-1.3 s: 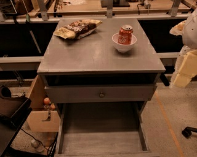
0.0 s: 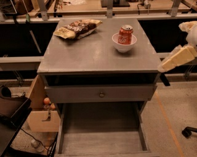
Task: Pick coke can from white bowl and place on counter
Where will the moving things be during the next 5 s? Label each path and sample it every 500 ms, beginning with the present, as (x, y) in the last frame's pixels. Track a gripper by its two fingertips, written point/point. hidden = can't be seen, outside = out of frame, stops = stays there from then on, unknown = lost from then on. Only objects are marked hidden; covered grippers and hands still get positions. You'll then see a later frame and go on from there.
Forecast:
robot gripper: (160, 68)/(180, 26) (154, 56)/(182, 17) (148, 43)/(183, 7) (138, 37)/(170, 12) (127, 31)/(156, 16) (125, 34)/(152, 21) (120, 39)/(145, 24) (117, 39)/(139, 25) (117, 36)/(129, 26) (117, 34)/(126, 27) (117, 34)/(125, 27)

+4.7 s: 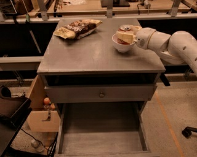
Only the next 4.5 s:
red coke can: (125, 36) (124, 36) (119, 26) (108, 21) (97, 24) (86, 32) (79, 38) (75, 44) (73, 46) (71, 46)
robot gripper: (118, 34)/(126, 27) (117, 33)/(125, 27) (111, 23)/(120, 15) (100, 18)/(108, 10) (89, 22)/(97, 13) (78, 29)/(86, 20) (71, 35)/(80, 27) (67, 41)/(75, 32) (65, 43)/(73, 34) (64, 43)/(72, 35)

